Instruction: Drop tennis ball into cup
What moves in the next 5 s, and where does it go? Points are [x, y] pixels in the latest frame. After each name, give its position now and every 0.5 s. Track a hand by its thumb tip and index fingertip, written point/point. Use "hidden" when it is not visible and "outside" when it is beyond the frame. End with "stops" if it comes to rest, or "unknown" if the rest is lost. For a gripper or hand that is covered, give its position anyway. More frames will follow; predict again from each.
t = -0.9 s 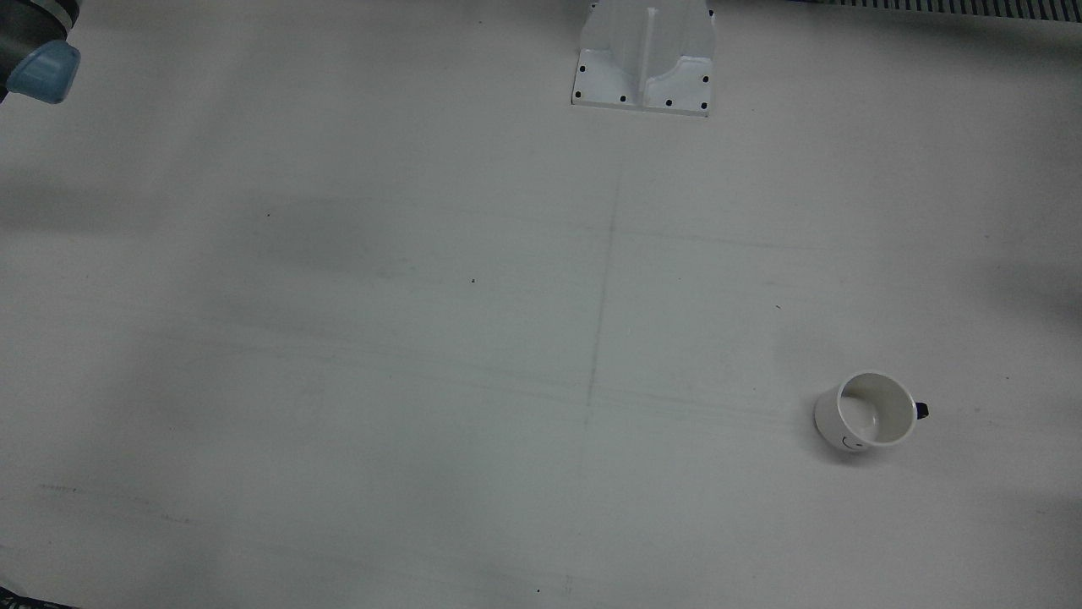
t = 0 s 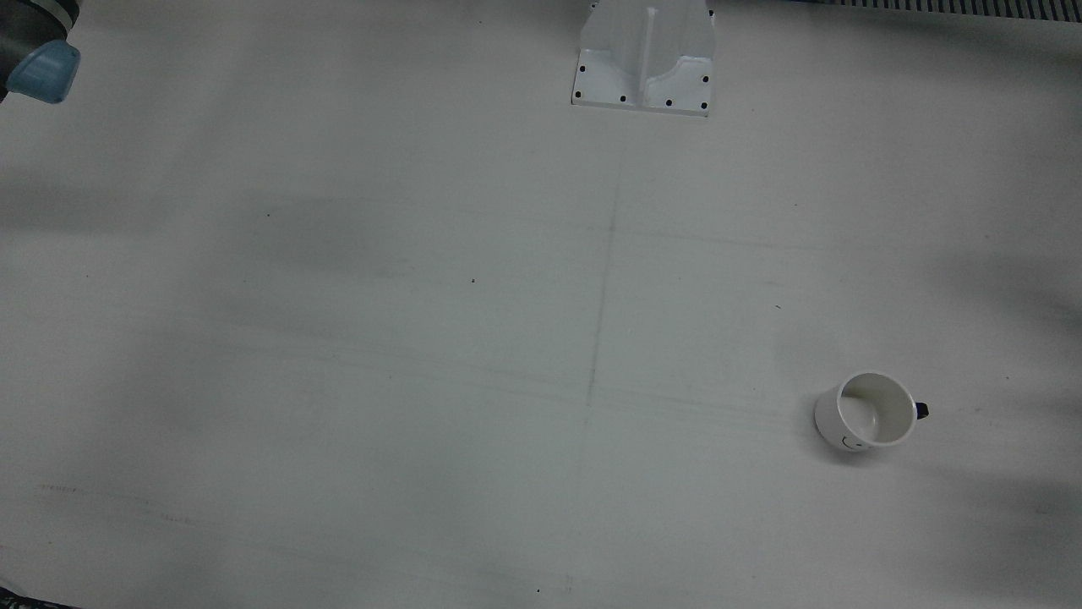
yellow tennis ball: hidden hidden hidden [929, 402] [919, 403] [916, 404] [926, 405] [940, 406] [932, 400] [903, 383] [884, 383]
five-fingered robot hand: outside outside outside [889, 379]/[882, 398] [880, 382]/[873, 400] [877, 384]/[871, 402] [889, 383]/[870, 417] [904, 382]/[867, 437] [901, 385]/[866, 433] [902, 395]/[866, 432] outside

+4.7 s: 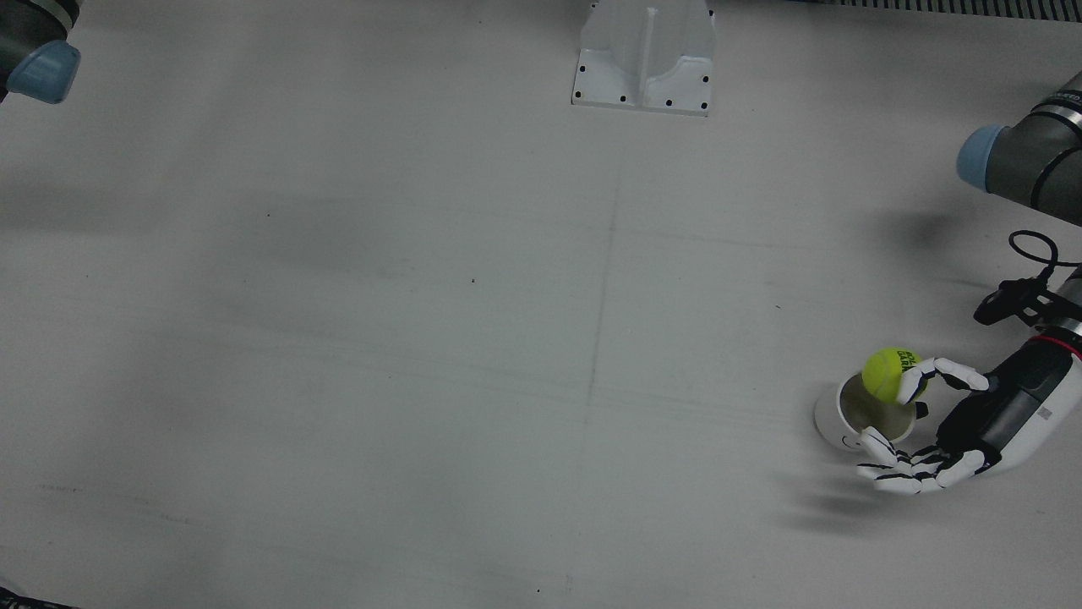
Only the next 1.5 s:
yellow tennis ball: [891, 376] [880, 388] [869, 400] [858, 412]

